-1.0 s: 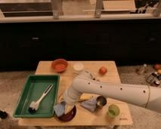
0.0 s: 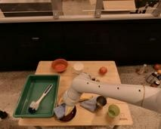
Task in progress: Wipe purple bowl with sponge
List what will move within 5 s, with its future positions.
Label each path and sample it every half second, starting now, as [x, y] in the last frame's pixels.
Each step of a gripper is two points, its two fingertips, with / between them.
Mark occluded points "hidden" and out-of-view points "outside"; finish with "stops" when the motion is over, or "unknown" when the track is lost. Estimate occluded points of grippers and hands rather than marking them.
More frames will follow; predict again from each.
blue sponge: [60, 111] [60, 108] [55, 112] [57, 119] [62, 117] [61, 112] [59, 111] [58, 116] [58, 120] [61, 116] [61, 111]
robot's right gripper: [62, 111]/[62, 110] [62, 108]/[62, 107] [58, 112]/[57, 111] [60, 120]/[59, 118] [65, 117]/[64, 116] [64, 112]/[63, 111] [60, 111]/[60, 110] [58, 116]/[57, 115] [61, 120]/[60, 119] [65, 116]/[65, 115] [63, 111]/[63, 110]

